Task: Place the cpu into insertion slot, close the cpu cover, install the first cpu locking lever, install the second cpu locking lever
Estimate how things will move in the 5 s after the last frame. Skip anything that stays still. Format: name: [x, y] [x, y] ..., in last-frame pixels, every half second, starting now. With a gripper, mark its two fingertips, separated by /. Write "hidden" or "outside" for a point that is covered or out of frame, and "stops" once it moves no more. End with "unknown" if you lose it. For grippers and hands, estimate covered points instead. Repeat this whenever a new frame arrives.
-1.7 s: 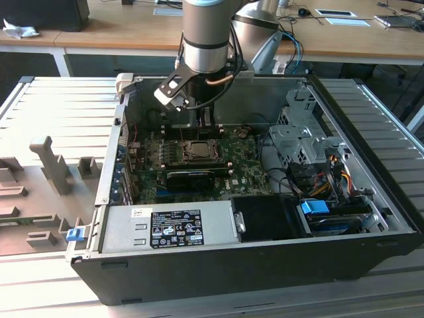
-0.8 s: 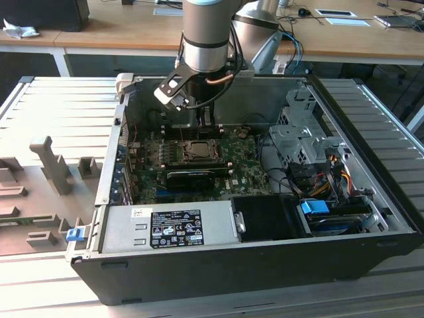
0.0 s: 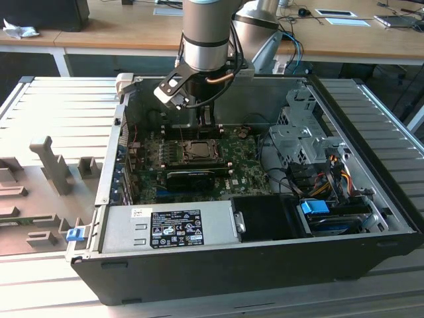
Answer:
gripper: [203, 138]/[203, 138] [203, 138]/[203, 138] [204, 137]/[204, 137] [204, 137]/[204, 137] [204, 135]/[204, 135] [204, 130]/[204, 130] [204, 125]/[204, 125] stops

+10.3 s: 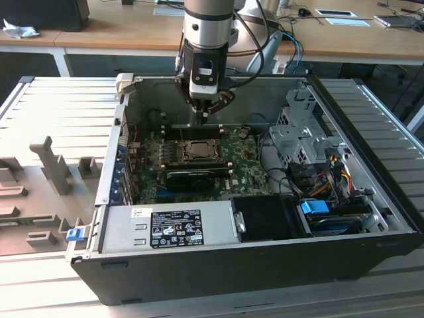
gripper: [202, 124]/[201, 124] [201, 124]/[201, 124] [201, 124]/[201, 124] [201, 124]/[201, 124] [198, 125]/[197, 125] [195, 128]/[195, 128] [193, 130]/[193, 130] [182, 131]/[182, 131] [180, 132]/[179, 132] [176, 132]/[176, 132] [174, 128]/[174, 128]

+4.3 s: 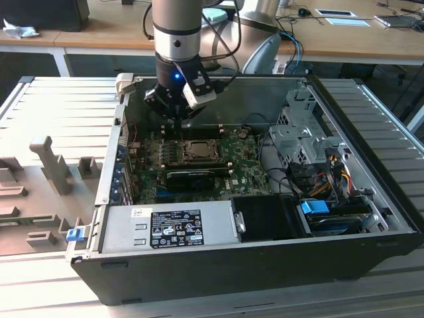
metal cpu locking lever: [182, 134] [182, 134] [182, 134] [185, 134] [195, 134] stops
gripper: [178, 132]/[178, 132] [174, 130]/[174, 130] [174, 125]/[174, 125] [179, 124]/[179, 124] [191, 125]/[190, 125] [194, 123]/[194, 123] [197, 124]/[196, 124] [197, 127]/[196, 127] [197, 130]/[197, 130] stops

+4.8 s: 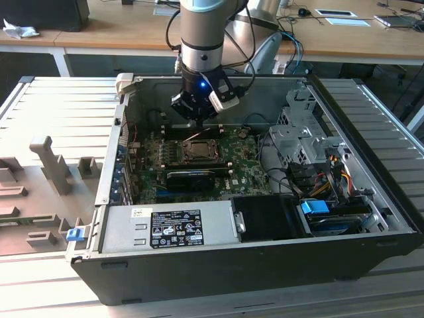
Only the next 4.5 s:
gripper: [199, 131]/[199, 131] [200, 131]/[200, 131] [202, 132]/[202, 132] [204, 134]/[204, 134] [205, 136]/[205, 136] stops

